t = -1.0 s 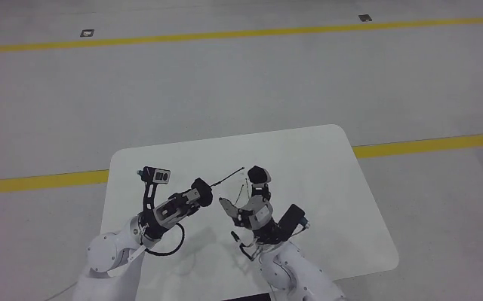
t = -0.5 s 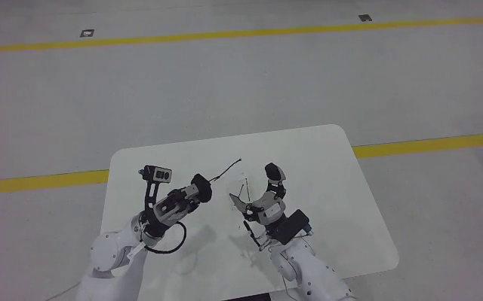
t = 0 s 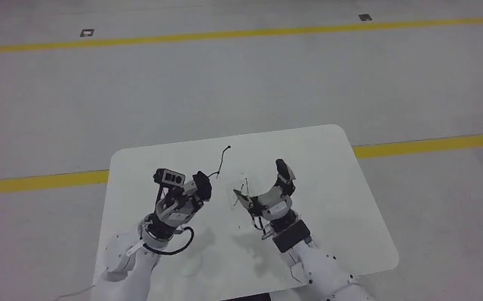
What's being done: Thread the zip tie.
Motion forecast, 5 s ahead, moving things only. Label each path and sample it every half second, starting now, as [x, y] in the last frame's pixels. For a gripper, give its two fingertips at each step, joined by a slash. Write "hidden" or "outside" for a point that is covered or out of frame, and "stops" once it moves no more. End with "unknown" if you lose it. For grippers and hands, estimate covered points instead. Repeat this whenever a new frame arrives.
black zip tie: [220, 165] [222, 164] [220, 158] [221, 160] [223, 162] [222, 162] [227, 163] [229, 164] [229, 172] [229, 176] [228, 178]
robot's left gripper: [203, 174]/[203, 173] [206, 174]/[205, 174] [205, 170]/[205, 169] [204, 170]/[204, 170] [207, 173]/[207, 173] [208, 174]/[208, 174] [210, 175]/[209, 175] [209, 175]/[209, 175] [212, 174]/[211, 174] stops
robot's right gripper: [233, 194]/[286, 159] [217, 199]/[268, 161] [218, 194]/[272, 157] [219, 183]/[249, 162] [216, 181]/[238, 166] [221, 176]/[230, 170] [222, 175]/[227, 172] [224, 174]/[224, 174] [226, 176]/[227, 175] [225, 178]/[226, 178] [222, 181]/[223, 180]

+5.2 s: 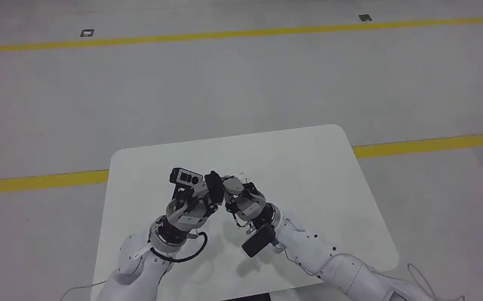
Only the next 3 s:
black zip tie: [228, 178] [230, 176] [232, 174] [230, 173] [221, 172] [219, 175] [218, 177]
robot's left gripper: [215, 174]/[215, 174] [215, 174]/[215, 174] [213, 171]/[213, 171] [214, 171]/[213, 170] [200, 169]/[200, 168] [201, 171]/[201, 171] [196, 175]/[196, 174]
robot's right gripper: [222, 181]/[222, 181] [221, 181]/[222, 181] [243, 179]/[259, 168] [247, 186]/[295, 158] [292, 172]/[331, 160] [297, 170]/[336, 160] [309, 171]/[345, 161]

